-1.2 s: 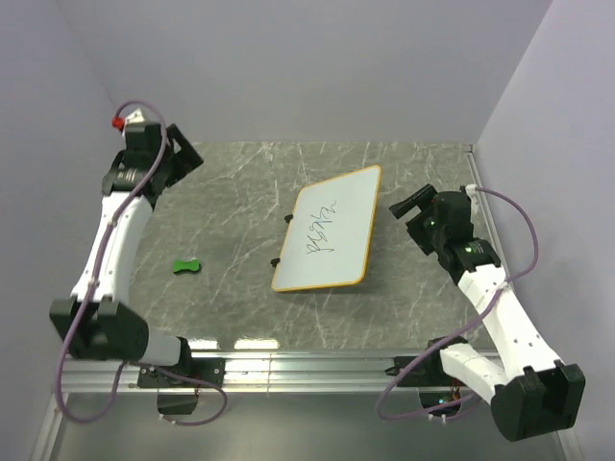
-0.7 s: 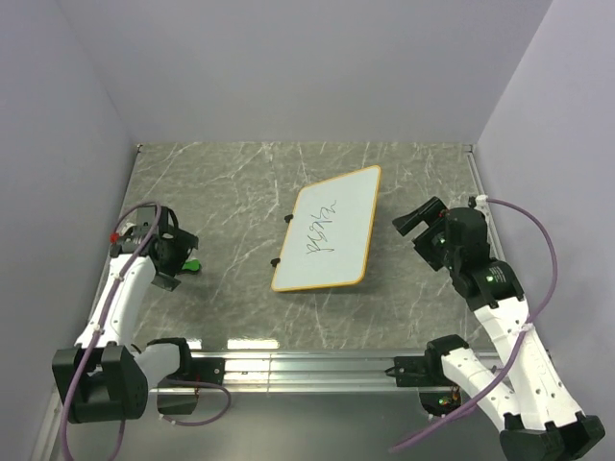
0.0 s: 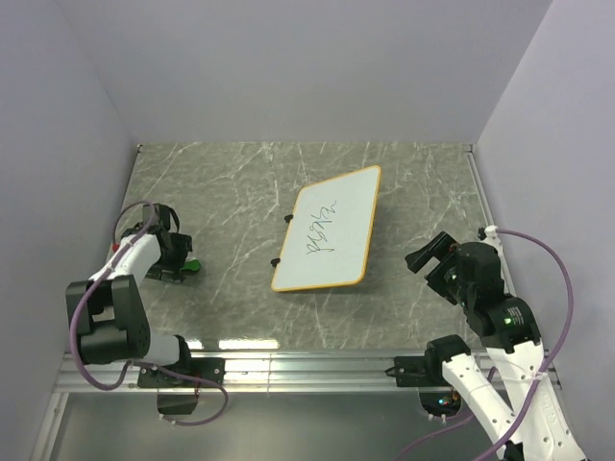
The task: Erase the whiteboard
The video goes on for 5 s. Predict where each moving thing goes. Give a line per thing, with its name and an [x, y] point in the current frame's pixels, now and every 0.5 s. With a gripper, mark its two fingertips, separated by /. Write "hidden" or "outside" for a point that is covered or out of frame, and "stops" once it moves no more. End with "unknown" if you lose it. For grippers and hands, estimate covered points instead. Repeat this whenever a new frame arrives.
green bone-shaped eraser: [186, 266] [201, 231] [246, 198] [313, 201] [333, 211] [320, 205] [317, 210] [325, 213] [334, 210] [326, 215] [326, 229]
robot's left gripper: [182, 277]/[188, 251] [191, 255]/[191, 255] [248, 183]/[248, 182] [312, 205]/[313, 205] [337, 211]/[337, 211] [312, 211]/[313, 211] [344, 207]/[345, 207] [316, 217]/[317, 216] [319, 212]/[319, 212] [332, 217]/[332, 216] [304, 242]/[304, 241]
robot's right gripper: [409, 256]/[434, 277] [405, 240]/[433, 258] [358, 197]/[381, 211] [355, 209]/[364, 215] [356, 214]/[357, 214] [357, 215]/[357, 215] [357, 215]/[358, 216] [358, 217]/[358, 217] [358, 219]/[359, 219] [359, 219]/[359, 220] [359, 225]/[359, 225]

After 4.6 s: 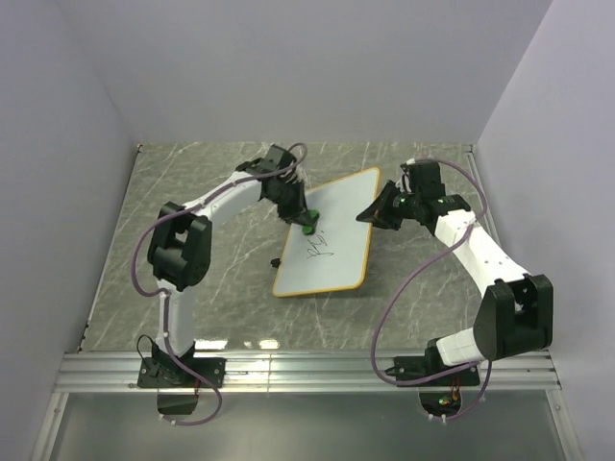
green bone-shaped eraser: [310, 222] [333, 232] [329, 251] [313, 255] [310, 252] [323, 255] [307, 269] [281, 233] [245, 237] [218, 261] [214, 262]
robot's left gripper: [312, 226]/[313, 226] [318, 239]/[319, 239] [340, 257]/[340, 257] [312, 259]/[312, 259] [306, 253]/[306, 252] [326, 258]/[327, 258] [310, 272]/[310, 272] [298, 269]/[298, 269] [233, 216]/[233, 216] [216, 260]/[224, 257] [202, 265]/[230, 253]
robot's right gripper: [359, 220]/[359, 220] [359, 225]/[360, 225] [360, 228]/[360, 229] [359, 227]/[360, 228] [359, 227]/[360, 228] [359, 227]/[360, 227] [359, 227]/[359, 228] [357, 226]/[357, 226] [355, 225]/[355, 225] [347, 228]/[362, 237] [365, 210]/[391, 223]

